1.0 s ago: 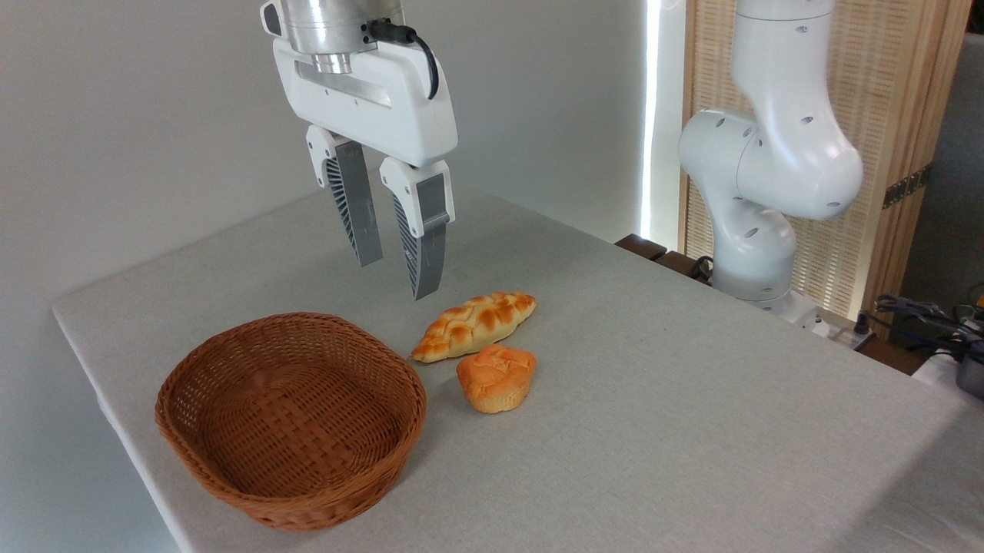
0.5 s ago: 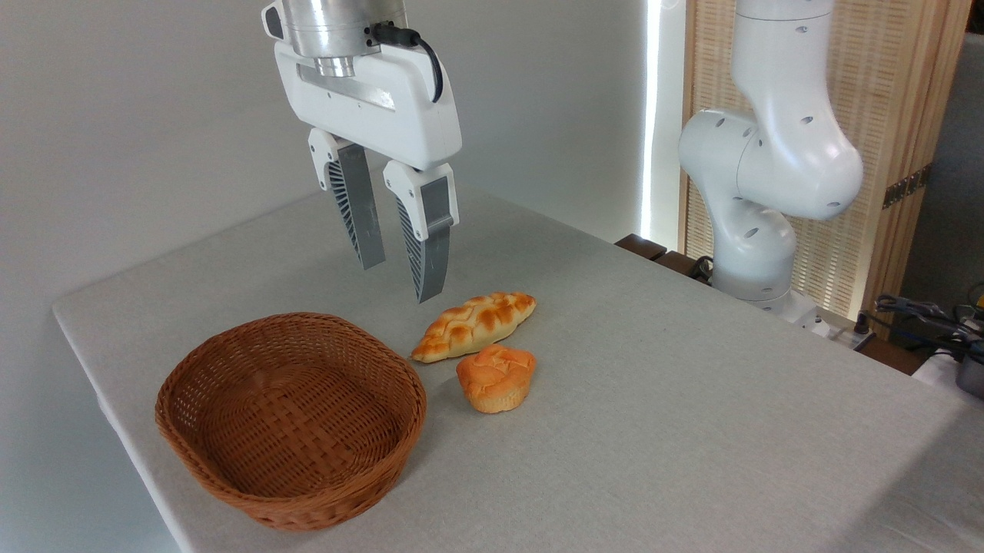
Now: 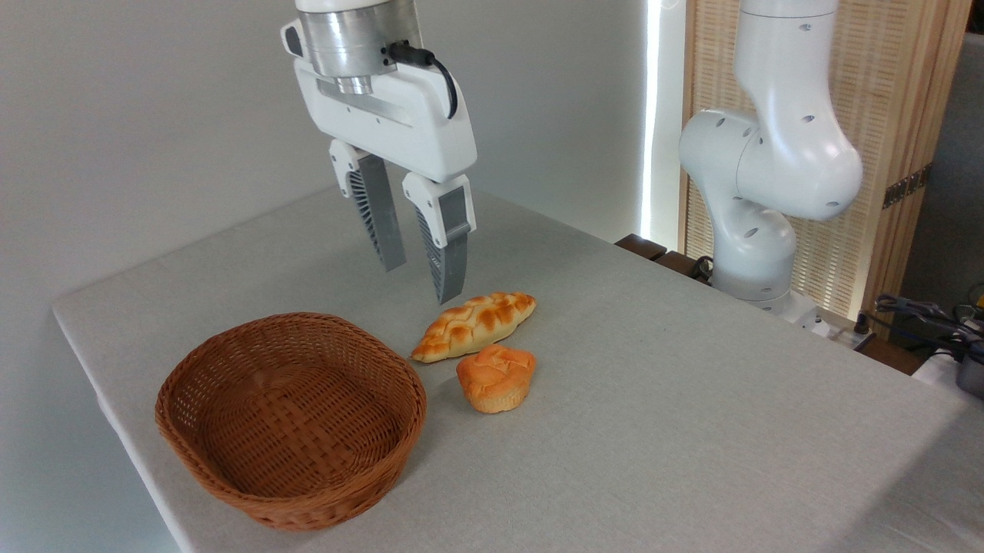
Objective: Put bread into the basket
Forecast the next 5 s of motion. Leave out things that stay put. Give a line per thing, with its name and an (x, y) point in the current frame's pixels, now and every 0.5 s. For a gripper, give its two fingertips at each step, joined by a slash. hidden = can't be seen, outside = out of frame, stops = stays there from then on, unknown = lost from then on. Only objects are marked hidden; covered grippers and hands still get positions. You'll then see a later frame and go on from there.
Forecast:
orange muffin-shaped bread: (497, 378) (497, 378) (497, 378) (497, 378) (498, 378) (501, 379) (506, 381) (512, 383) (501, 359) (430, 354) (339, 384)
white gripper with gray fingers: (395, 267)/(450, 300) (433, 266)/(471, 297) (437, 288)/(466, 316) (450, 320)/(475, 346) (461, 349)/(485, 376) (475, 364)/(500, 390) (486, 372)/(513, 399) (496, 379)/(513, 396) (486, 355)/(498, 368) (414, 348)/(427, 361) (323, 377)/(334, 391)

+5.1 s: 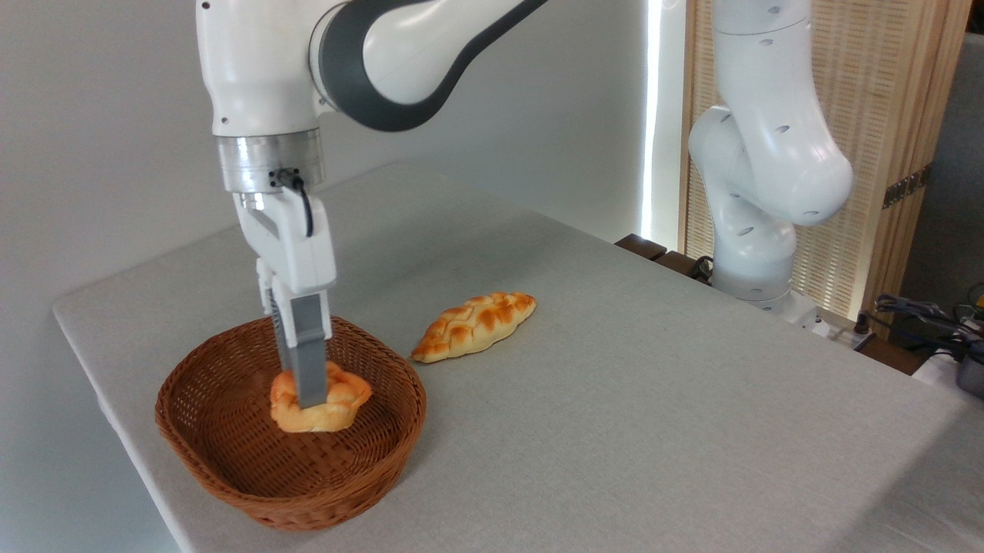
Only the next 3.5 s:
orange muffin-shaped bread: (318, 398) (318, 416) (322, 434) (304, 452) stops
white gripper with gray fingers: (303, 392)/(314, 406) (301, 411)/(312, 425) (308, 425)/(320, 442) (307, 404)/(331, 434) (330, 332)/(377, 366) (363, 270)/(423, 305) stops

